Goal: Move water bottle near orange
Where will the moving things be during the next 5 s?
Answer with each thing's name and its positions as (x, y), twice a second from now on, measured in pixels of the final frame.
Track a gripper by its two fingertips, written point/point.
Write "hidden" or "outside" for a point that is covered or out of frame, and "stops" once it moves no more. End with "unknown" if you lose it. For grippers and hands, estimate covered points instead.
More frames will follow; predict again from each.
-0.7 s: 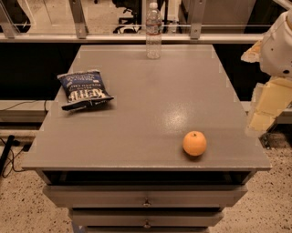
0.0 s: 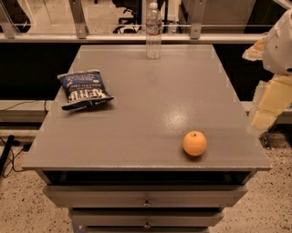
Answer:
clear plastic water bottle: (154, 31) (154, 31) (154, 31) (154, 31) (154, 31) (154, 31) (154, 31) (154, 31) (154, 31) (154, 31) (158, 28)
robot gripper: (254, 132)/(245, 56) (224, 109)/(228, 47) (193, 86)/(211, 37) (168, 66)/(192, 27) (167, 67)/(192, 30) (156, 55)/(181, 25) (146, 43)/(169, 20) (137, 34)/(157, 15) (133, 30)/(152, 15) (137, 26)/(149, 18) (147, 20)/(153, 15)

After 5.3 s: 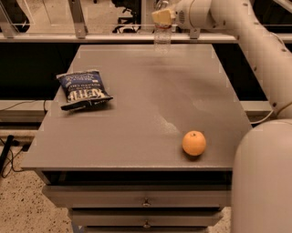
clear plastic water bottle: (163, 24) (171, 34) (183, 48) (197, 56) (208, 61) (216, 74) (221, 87) (221, 94) (218, 100) (221, 106) (222, 108)
robot gripper: (153, 16)/(159, 11) (160, 26)/(167, 20) (173, 40)/(180, 31) (187, 47)/(194, 39) (197, 53)/(205, 44) (205, 67)/(214, 56) (210, 80)/(219, 68) (209, 88)/(219, 75) (207, 96)/(218, 81) (210, 102)/(221, 85) (216, 112)/(231, 82)

